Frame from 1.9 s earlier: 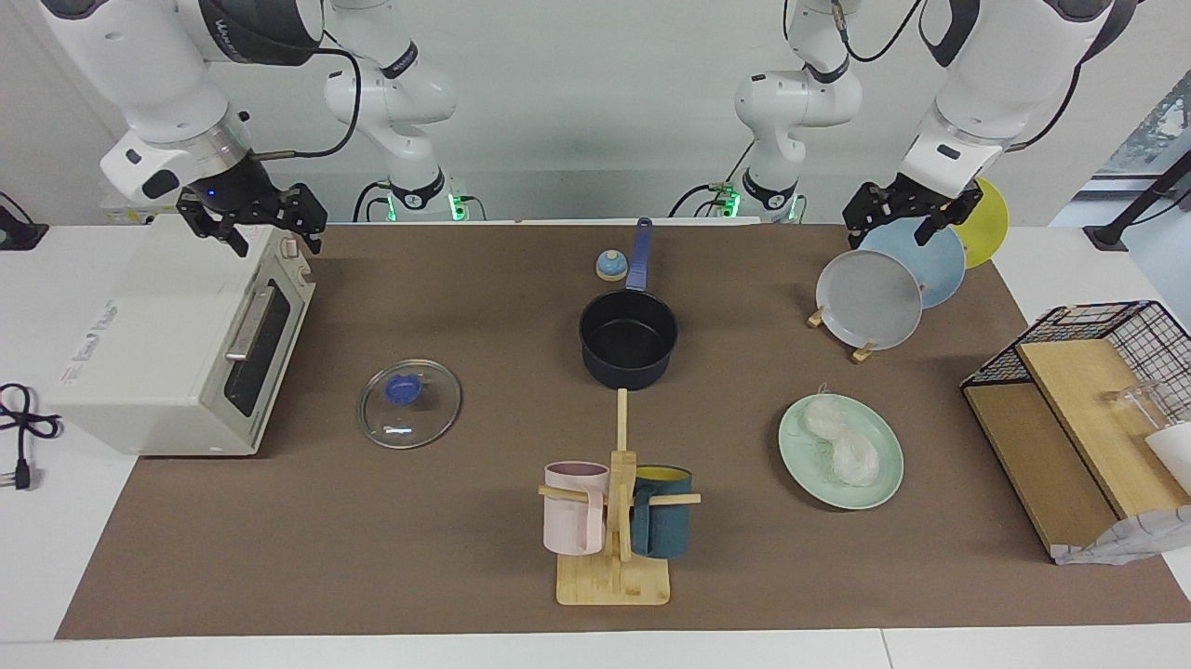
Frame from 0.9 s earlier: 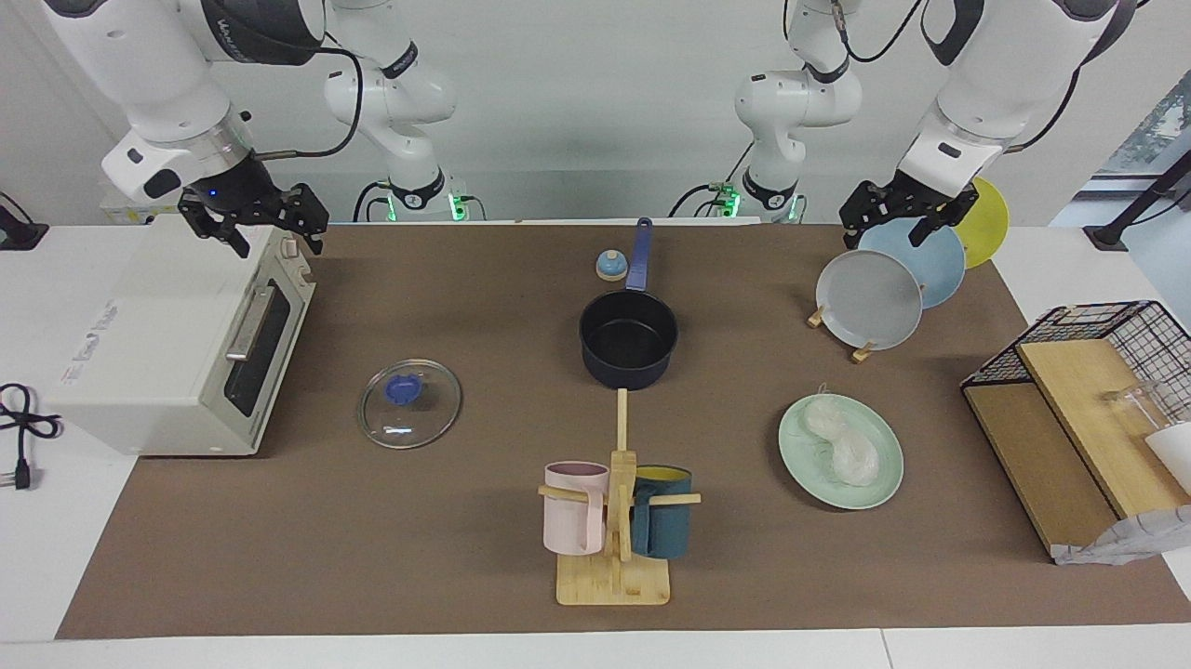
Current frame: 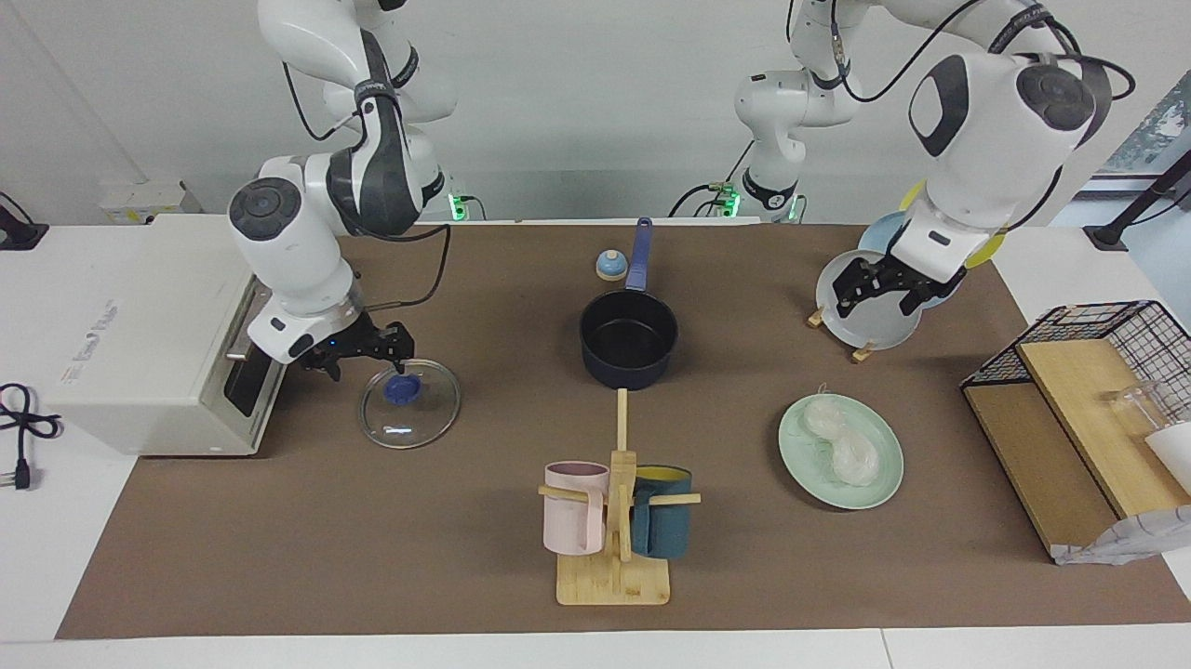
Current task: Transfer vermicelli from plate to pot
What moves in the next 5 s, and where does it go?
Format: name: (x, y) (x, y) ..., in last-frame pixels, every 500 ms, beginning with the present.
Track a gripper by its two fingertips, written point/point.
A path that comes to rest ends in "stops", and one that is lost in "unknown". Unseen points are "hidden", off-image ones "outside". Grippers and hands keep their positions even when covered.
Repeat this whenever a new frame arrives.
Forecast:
white vermicelli bundle: (841, 440) (841, 440) (841, 440) (841, 441) (845, 442) (839, 409) (769, 318) (665, 274) (634, 293) (622, 315) (625, 334)
glass lid with blue knob: (409, 403) (409, 403) (409, 403) (409, 403) (409, 403) (409, 402) (405, 383) (394, 349) (381, 323) (369, 298) (370, 292)
robot's left gripper: (842, 331)/(899, 327) (832, 394)/(886, 390) (831, 436)/(883, 430) (834, 453)/(884, 446) (842, 454)/(861, 452) (849, 433)/(860, 431) (777, 322)/(790, 320) (663, 273)/(674, 272) (620, 303)/(630, 301) (619, 334)/(629, 332) (627, 351)/(637, 350)
robot's right gripper: (349, 377)/(406, 371) (364, 384)/(419, 379) (371, 390)/(424, 385) (379, 392)/(427, 387) (386, 392)/(422, 388) (386, 392)/(422, 388) (383, 370)/(422, 365) (369, 335)/(410, 330) (348, 291)/(393, 286) (339, 276)/(385, 271) (343, 276)/(389, 270)

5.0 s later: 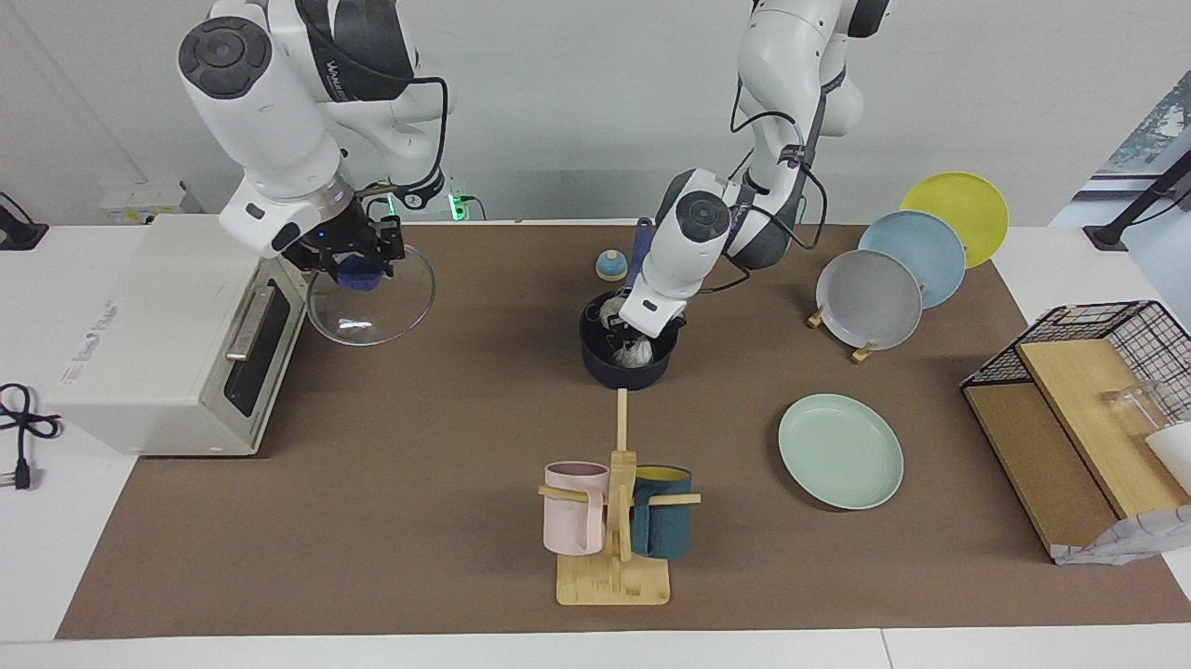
glass lid with blue knob: (370, 292) (377, 292) (389, 290) (468, 292) (548, 293) (626, 313) (635, 325) stops
robot's left gripper: (627, 351)/(637, 350) (622, 342)/(645, 339) (677, 295)/(732, 289) (800, 282)/(860, 278) (841, 271)/(904, 269) (840, 257)/(903, 255) (836, 260)/(898, 257) (832, 259)/(894, 257) stops
robot's right gripper: (343, 276)/(389, 270) (350, 276)/(395, 270) (359, 275)/(404, 267) (426, 276)/(471, 269) (542, 283)/(583, 278) (609, 295)/(647, 292) (617, 310)/(653, 308) (616, 313)/(652, 311) stops

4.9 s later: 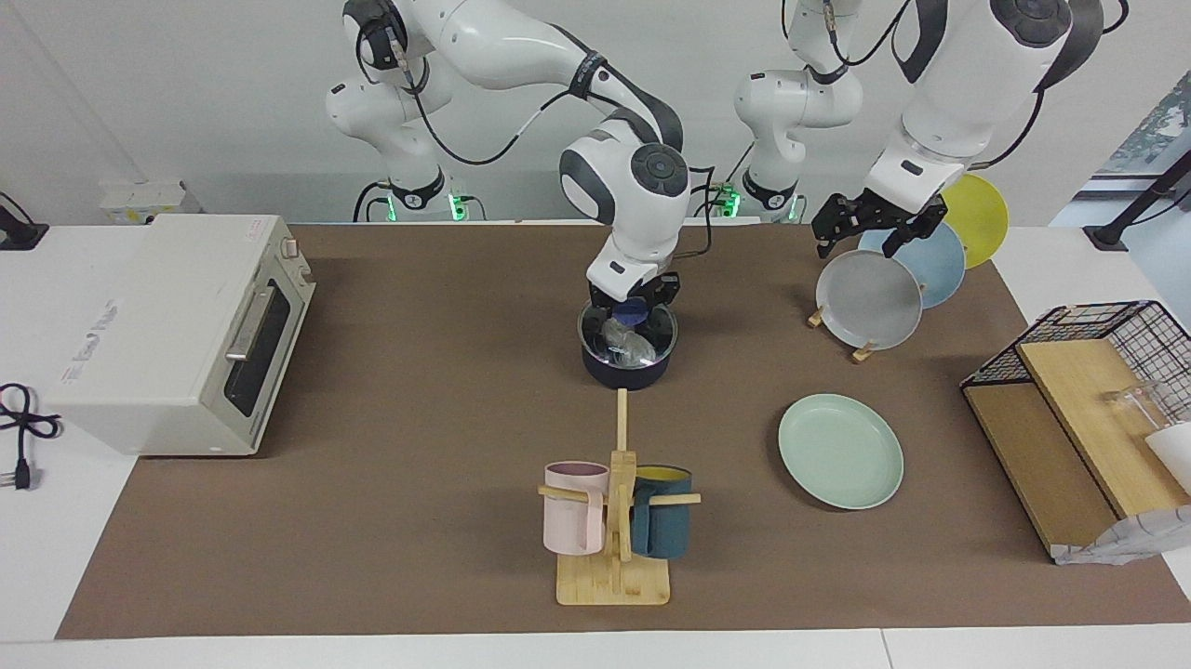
robot's left gripper: (826, 253)/(886, 252) (830, 254)/(891, 251) (835, 254)/(896, 251) (838, 252)/(898, 249) (844, 252)/(904, 248) stops
robot's right gripper: (610, 315)/(644, 313) (602, 316)/(652, 314) (531, 329)/(591, 330) (417, 283)/(483, 286) (322, 278)/(389, 284) (309, 278)/(374, 281) (305, 245)/(370, 249) (287, 250)/(351, 254) (287, 260)/(352, 262) (277, 260)/(342, 263) (254, 260)/(318, 265)

